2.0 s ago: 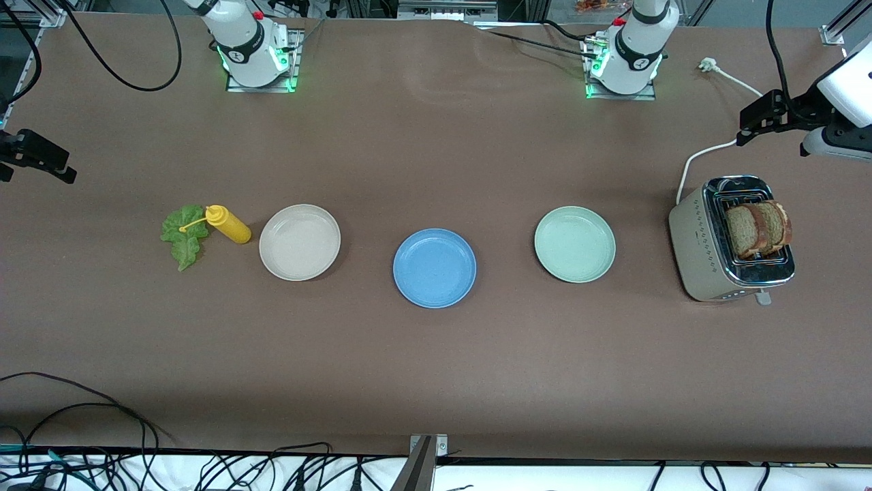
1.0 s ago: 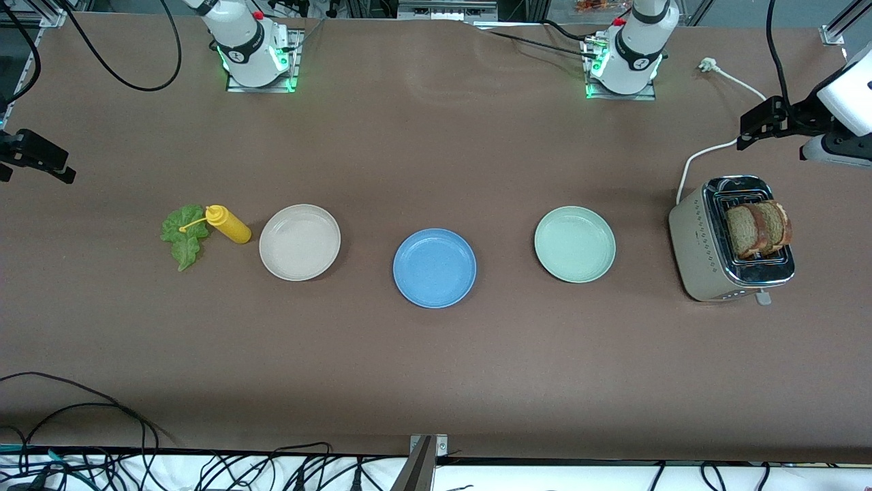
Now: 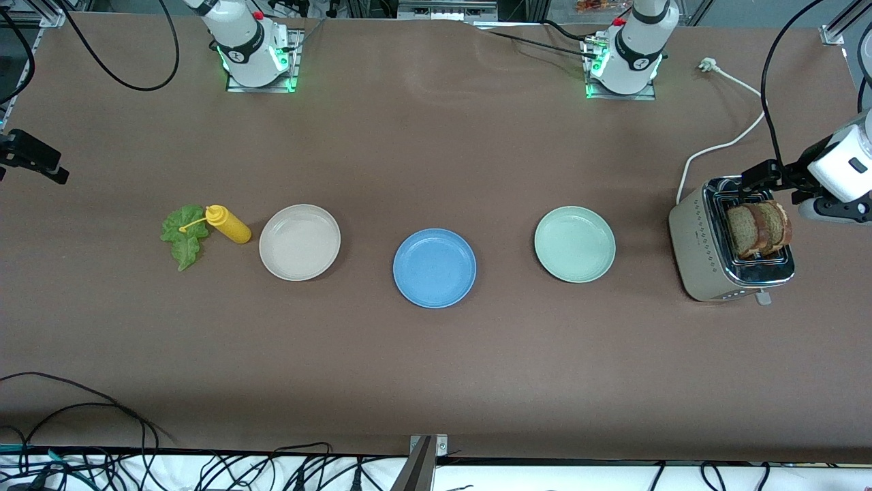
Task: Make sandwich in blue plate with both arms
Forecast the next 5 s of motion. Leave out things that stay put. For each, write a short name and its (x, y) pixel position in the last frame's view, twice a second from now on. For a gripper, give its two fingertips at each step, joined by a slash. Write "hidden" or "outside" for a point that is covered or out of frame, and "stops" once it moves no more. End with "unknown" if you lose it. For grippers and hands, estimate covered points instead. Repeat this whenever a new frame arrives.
toasted bread slice: (743, 230) (743, 230) (743, 230) (743, 230) (743, 230) (743, 230) (743, 230) (748, 230) (750, 229) (737, 230) (697, 228)
robot's left gripper: (742, 193)/(791, 198) (735, 204)/(781, 208) (730, 214)/(774, 217) (729, 221)/(770, 223) (728, 227)/(766, 228) (733, 228)/(765, 228) (738, 229)/(759, 229) (754, 232)/(759, 232) (778, 230)/(784, 230) (779, 222)/(784, 223) (711, 213)/(716, 214)

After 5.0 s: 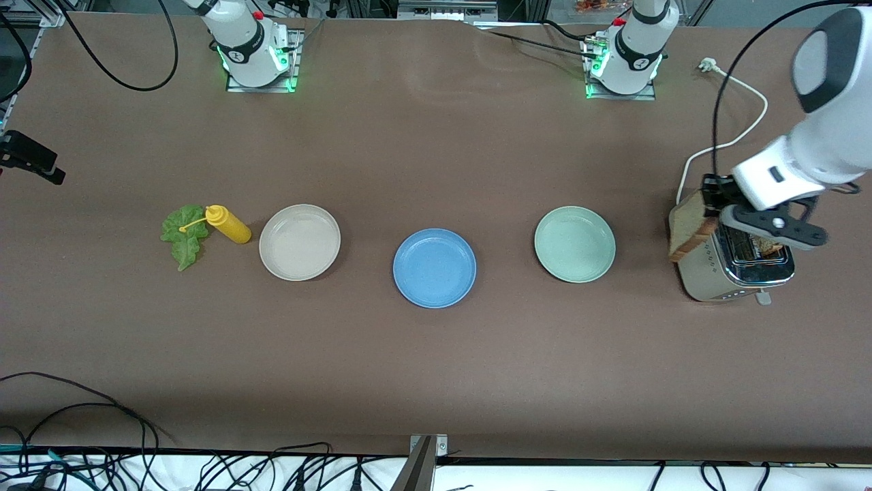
toasted bread slice: (692, 228) (602, 224) (518, 229) (462, 240) (434, 249) (424, 256) (423, 261) (425, 264) (432, 267) (439, 269) (439, 269)
robot's left gripper: (705, 212)/(709, 213) (617, 204)/(621, 205) (531, 206)/(534, 208) (461, 220)/(464, 221) (440, 241)/(443, 242) (430, 250)/(433, 251) (430, 257)/(433, 257) (427, 260)/(437, 261) (429, 256)/(454, 261) (460, 240)/(497, 249) (532, 222)/(578, 231)
robot's right gripper: (0, 175)/(59, 179) (0, 176)/(59, 179) (1, 176)/(60, 180) (5, 178)/(63, 181) (6, 179)/(64, 182) (6, 179)/(64, 182) (5, 178)/(63, 182) (4, 178)/(62, 181) (1, 177)/(59, 180) (2, 177)/(60, 181) (40, 182)/(92, 180)

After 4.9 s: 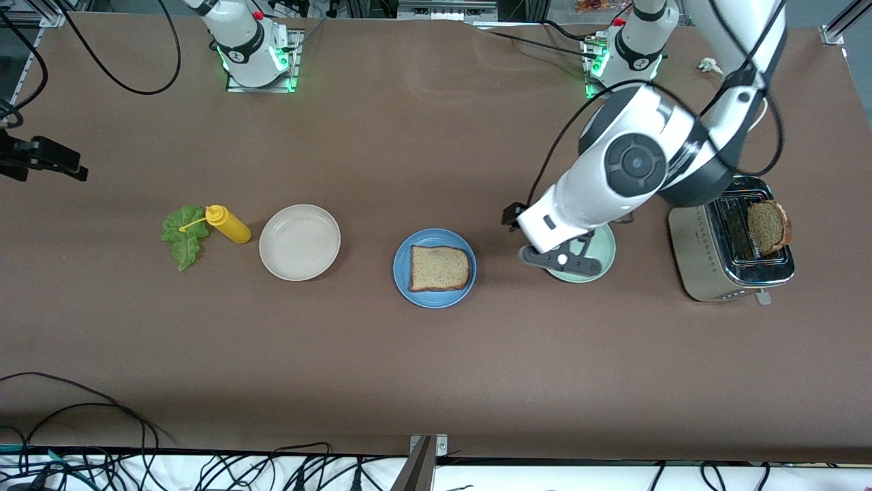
green lettuce leaf: (184, 235) (184, 235) (184, 235) (184, 235) (184, 235) (184, 233) (155, 226) (147, 214) (155, 202) (245, 198) (332, 220)
robot's left gripper: (510, 226)/(554, 236) (577, 213)/(626, 222) (629, 199)/(682, 212) (694, 194)/(749, 201) (722, 176)/(779, 186) (725, 156)/(781, 166) stops
robot's right gripper: (26, 175)/(82, 176) (60, 193)/(106, 191) (108, 217)/(136, 211) (147, 242)/(167, 235) (165, 244)/(179, 239) (175, 241)/(176, 241) (145, 232)/(146, 232) (121, 222)/(123, 221) (144, 209)/(146, 209) (237, 201)/(238, 201) (325, 233)/(326, 233)

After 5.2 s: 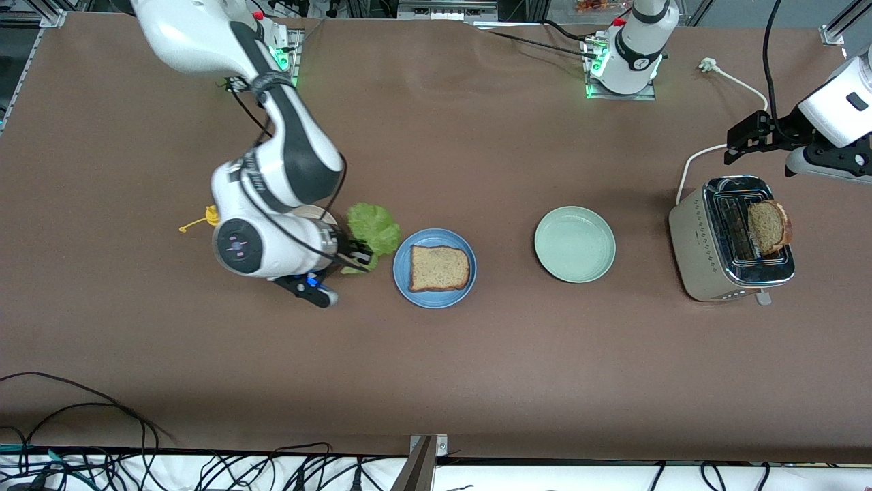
green lettuce leaf: (371, 235) (416, 246) (432, 258) stops
robot's right gripper: (361, 245)/(362, 245) (414, 252)/(415, 253) (426, 270)/(429, 272) (407, 266)/(432, 281) (350, 260)/(388, 273) (259, 244)/(306, 246) (188, 229)/(233, 222) (165, 213)/(201, 197) (165, 213)/(193, 190) (188, 228)/(207, 200) (206, 240)/(222, 209)

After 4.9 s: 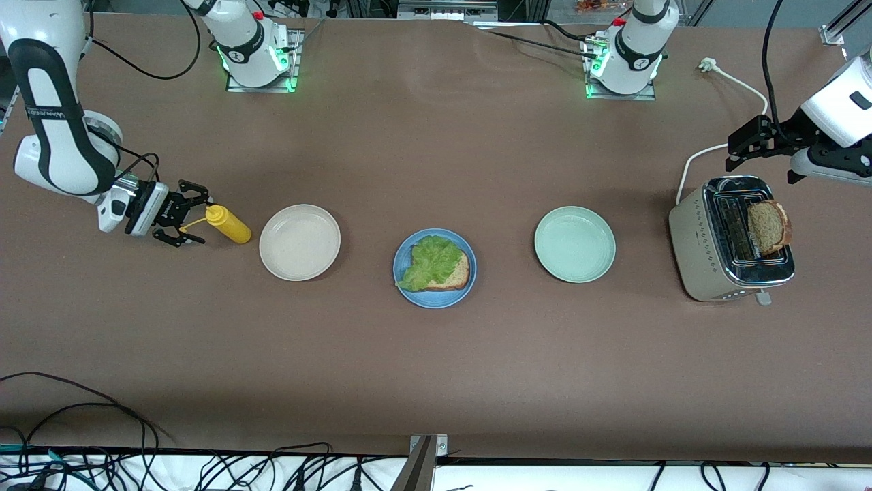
yellow mustard bottle: (228, 224) (228, 224) (225, 229) (224, 243) (231, 254) (243, 262) (279, 254) (313, 247) (337, 256) (344, 256) (348, 252)
robot's right gripper: (204, 240)/(221, 209) (221, 242)/(235, 211) (232, 240)/(240, 222) (220, 248)/(223, 240) (207, 256)/(211, 247) (231, 262)/(236, 251) (274, 258)/(277, 248) (300, 250)/(301, 241) (318, 264)/(318, 255) (340, 256)/(338, 248) (350, 246)/(347, 239)

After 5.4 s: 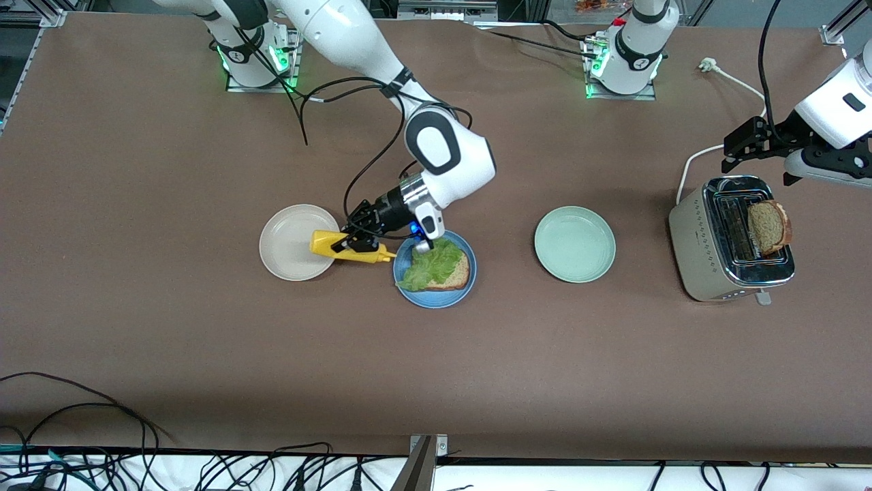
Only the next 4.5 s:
yellow mustard bottle: (350, 248) (323, 258) (296, 275) (280, 277) (237, 262) (224, 243) (220, 232) stops
robot's left gripper: (726, 168)/(783, 179) (728, 168)/(785, 180) (754, 184)/(810, 191) (763, 206)/(814, 207) (763, 226)/(809, 224) (763, 231)/(804, 226) (759, 229)/(793, 224) (774, 228)/(781, 228) (791, 225)/(798, 224) (796, 204)/(801, 205)
robot's right gripper: (334, 249)/(334, 242) (308, 258)/(311, 250) (269, 269)/(275, 261) (263, 269)/(266, 261) (237, 262)/(237, 253) (229, 247)/(228, 240) (225, 235)/(223, 227) (230, 236)/(226, 225) (229, 241)/(225, 230) (229, 248)/(221, 224)

